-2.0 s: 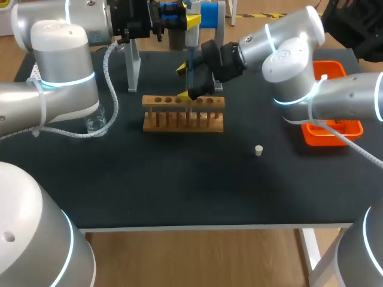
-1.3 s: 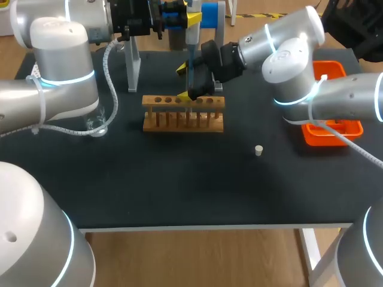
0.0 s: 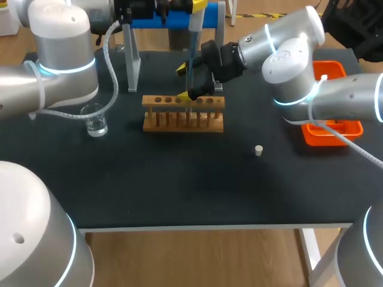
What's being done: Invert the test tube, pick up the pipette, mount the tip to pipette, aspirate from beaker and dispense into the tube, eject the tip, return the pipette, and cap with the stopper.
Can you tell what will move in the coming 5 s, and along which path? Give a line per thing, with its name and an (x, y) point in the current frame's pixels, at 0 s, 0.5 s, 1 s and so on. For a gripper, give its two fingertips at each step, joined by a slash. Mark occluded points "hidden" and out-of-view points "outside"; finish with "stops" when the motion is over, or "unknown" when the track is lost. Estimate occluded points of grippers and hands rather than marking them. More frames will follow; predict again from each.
white and blue pipette: (197, 14) (199, 10) (198, 4) (183, 30) (184, 72) (193, 86) (198, 84) stops
clear pipette tip: (190, 67) (190, 63) (187, 53) (169, 84) (172, 123) (184, 134) (192, 133) stops
robot's left gripper: outside outside outside (190, 6)/(192, 13) (191, 67)/(194, 75) (203, 72)/(205, 80) (206, 69)/(208, 77) stops
robot's right gripper: (177, 97)/(175, 75) (177, 97)/(175, 75) (177, 97)/(175, 75) (177, 97)/(175, 75) (177, 97)/(175, 75) (177, 97)/(175, 75) (177, 97)/(175, 75) (178, 96)/(177, 75) (203, 88)/(202, 66) (228, 83)/(226, 61) (232, 97)/(228, 73)

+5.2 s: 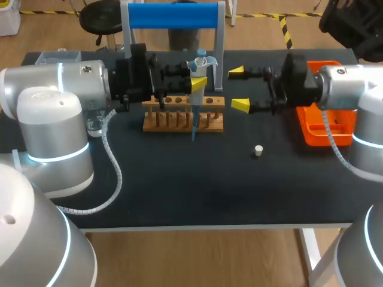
white and blue pipette: (199, 84) (199, 84) (199, 84) (199, 84) (199, 85) (199, 85) (203, 84) (212, 81) (218, 77) (224, 73) (236, 66)
clear pipette tip: (193, 133) (193, 133) (193, 133) (193, 133) (194, 135) (194, 136) (197, 136) (204, 134) (209, 129) (214, 125) (225, 118)
robot's left gripper: (205, 70)/(207, 77) (205, 70)/(207, 77) (205, 70)/(207, 77) (205, 70)/(207, 77) (205, 70)/(207, 77) (205, 70)/(207, 78) (203, 63)/(209, 85) (202, 60)/(210, 88) stops
robot's right gripper: (230, 101)/(226, 76) (218, 106)/(214, 80) (202, 105)/(197, 79) (192, 102)/(188, 78) (188, 97)/(186, 84) (188, 93)/(187, 86) (190, 93)/(189, 86) (203, 90)/(201, 83) (213, 85)/(210, 79) (214, 84)/(211, 78) (225, 74)/(222, 68)

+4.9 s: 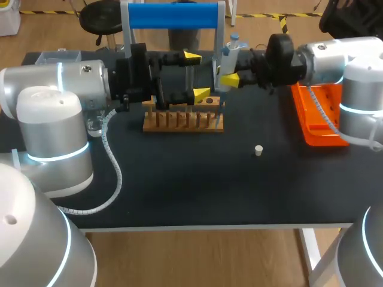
white and blue pipette: (229, 69) (269, 51) (310, 34) (339, 30) (361, 33) (369, 38) (371, 41) stops
clear pipette tip: (218, 121) (254, 104) (290, 89) (317, 82) (336, 86) (343, 92) (345, 96) stops
robot's left gripper: (202, 60)/(210, 88) (202, 60)/(210, 88) (202, 60)/(210, 88) (202, 60)/(210, 88) (202, 60)/(210, 88) (202, 60)/(210, 88) (202, 60)/(210, 88) (202, 60)/(210, 88) (202, 60)/(210, 88) (202, 59)/(210, 87) (232, 29)/(244, 55)
robot's right gripper: (218, 78)/(215, 72) (259, 60)/(255, 53) (302, 43)/(298, 37) (334, 35)/(331, 28) (354, 39)/(351, 33) (361, 45)/(357, 39) (362, 50)/(358, 44) stops

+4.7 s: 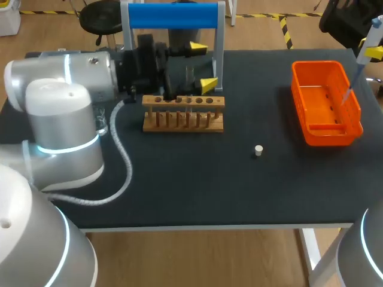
robot's left gripper: (209, 50)/(218, 78) (256, 20)/(268, 45) (300, 14)/(309, 31) (313, 21)/(313, 22) (324, 15)/(324, 15) (343, 9)/(343, 9) (359, 9)/(359, 9) (374, 10)/(374, 10) (380, 11)/(380, 11) outside outside

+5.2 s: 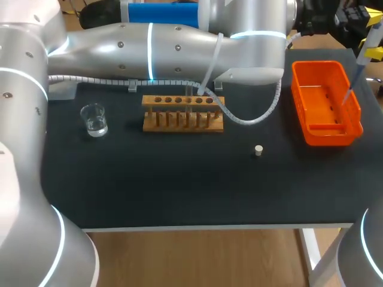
clear pipette tip: (346, 97) (344, 99) (345, 100) (347, 100) (336, 132) stops
robot's left gripper: outside outside outside (382, 23)/(382, 23) (380, 25)/(380, 25) (380, 8)/(380, 8) outside/(375, 7) (334, 4)/(346, 27) (299, 25)/(310, 49) (268, 49)/(281, 74) (244, 57)/(256, 82)

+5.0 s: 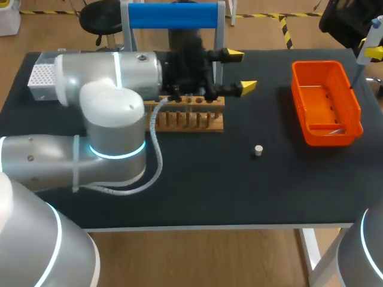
white and blue pipette: (372, 43) (372, 43) (372, 43) (372, 43) (372, 43) (371, 44) (370, 45) (350, 60) (315, 76) (284, 86) (266, 86)
robot's left gripper: (244, 57)/(256, 82) (223, 57)/(232, 80) (217, 61)/(226, 84) stops
robot's right gripper: (363, 50)/(360, 45) (363, 50)/(360, 45) (363, 50)/(360, 45) (363, 50)/(360, 45) (363, 50)/(360, 45) (363, 50)/(360, 45) (363, 51)/(359, 45) (342, 70)/(337, 63) (303, 88)/(299, 81) (272, 95)/(269, 89) (249, 94)/(247, 88)

